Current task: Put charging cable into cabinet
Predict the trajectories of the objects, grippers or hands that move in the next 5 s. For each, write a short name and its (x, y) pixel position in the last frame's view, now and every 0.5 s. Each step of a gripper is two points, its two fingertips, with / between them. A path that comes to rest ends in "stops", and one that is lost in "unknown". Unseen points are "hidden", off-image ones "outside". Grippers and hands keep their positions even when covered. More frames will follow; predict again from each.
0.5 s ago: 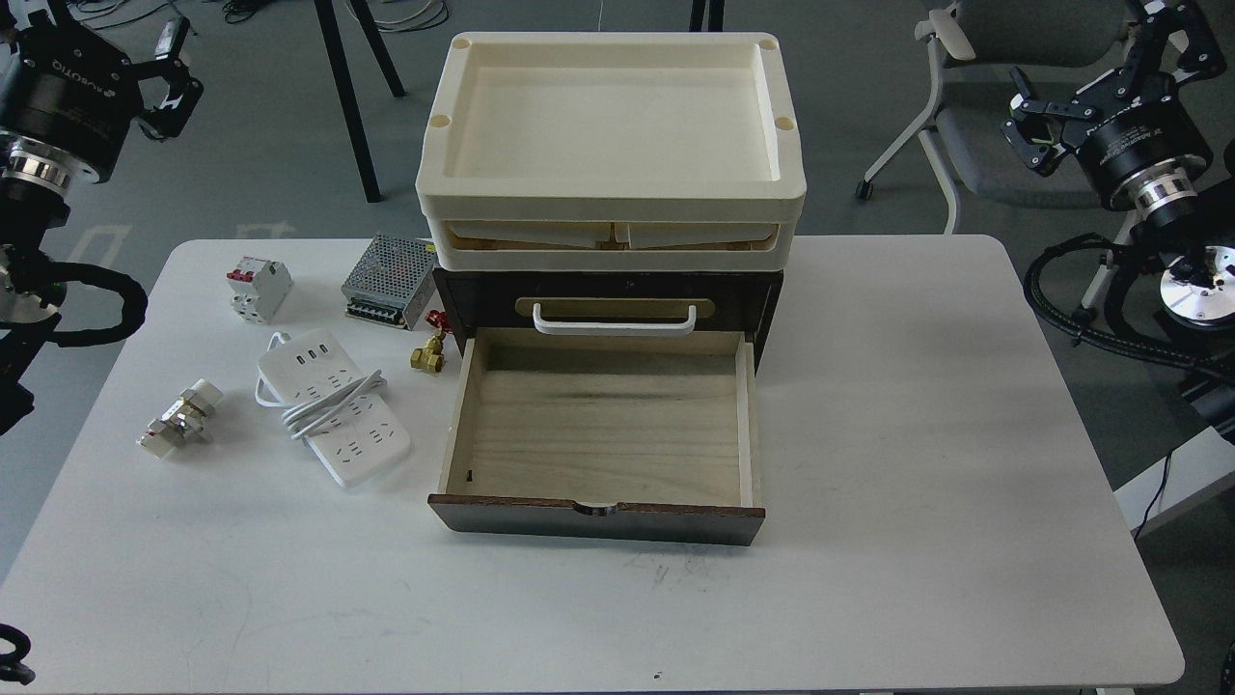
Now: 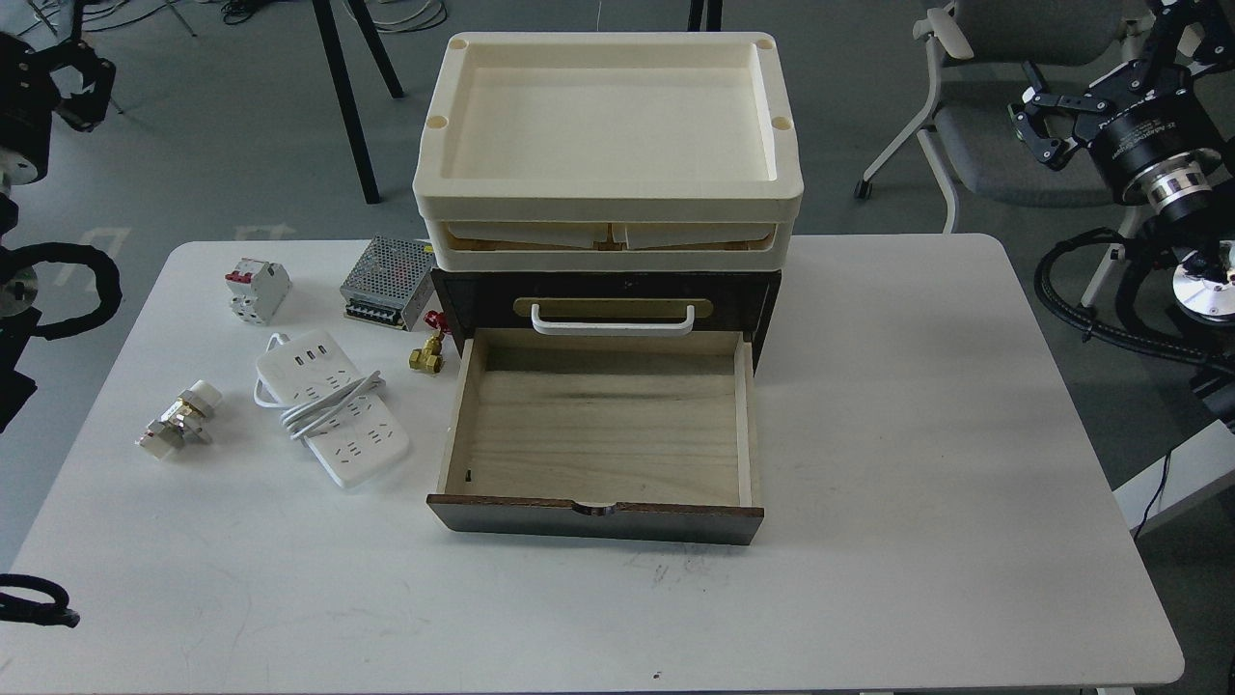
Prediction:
white power strip with cable: (332, 407) (338, 406) (345, 404) (347, 404) (347, 404) (347, 404) (349, 405) (354, 394) (360, 380) (482, 399) (560, 409)
robot's left gripper: outside/(71, 9) outside (386, 228)/(356, 233) (371, 380)/(318, 350) (387, 372)/(330, 345) (400, 403)/(347, 375) (386, 396)/(364, 384) (361, 383)/(361, 383) (289, 317)/(289, 317) (489, 349)/(489, 349) (553, 380)/(553, 380)
robot's right gripper: outside/(1033, 59) outside/(1038, 40) (1233, 38)/(1120, 105) outside/(1173, 149) outside/(1169, 153) outside/(1170, 163) outside/(1173, 167) outside/(1175, 172) outside/(1189, 158) stops

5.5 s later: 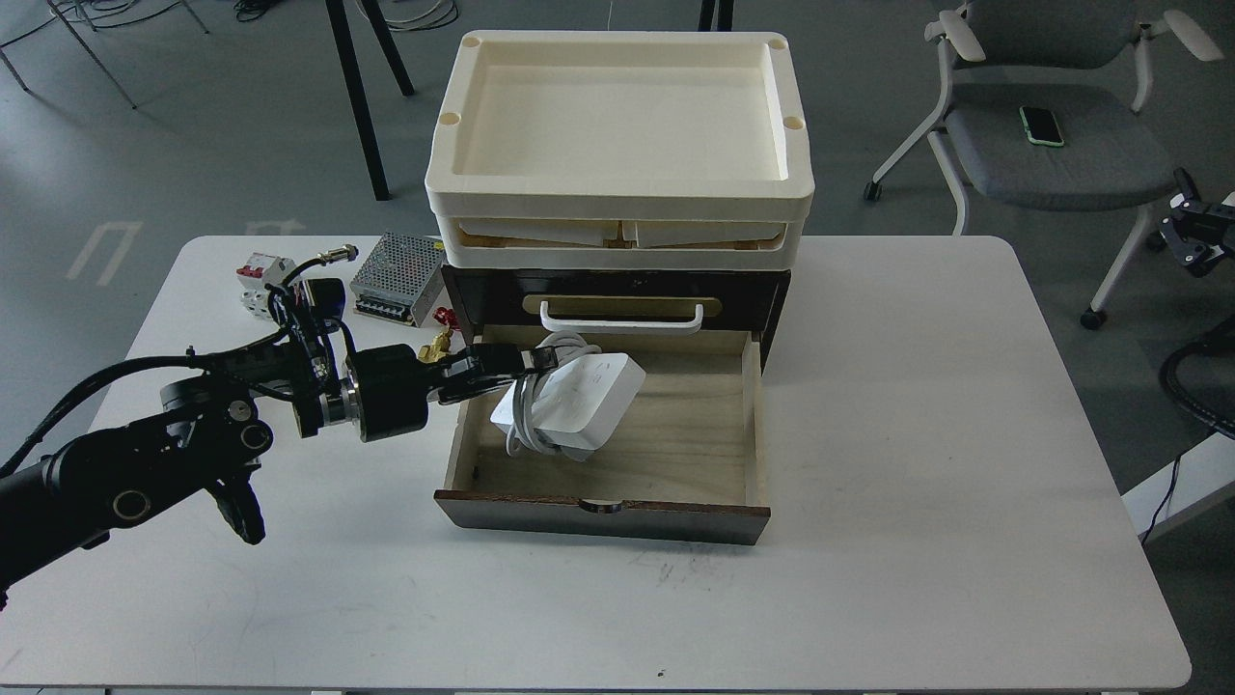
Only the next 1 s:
white power strip with cable: (565, 398) (579, 410) (602, 430)
robot's left gripper: (547, 358)/(547, 358) (564, 366)/(563, 367) (589, 375)/(569, 399)

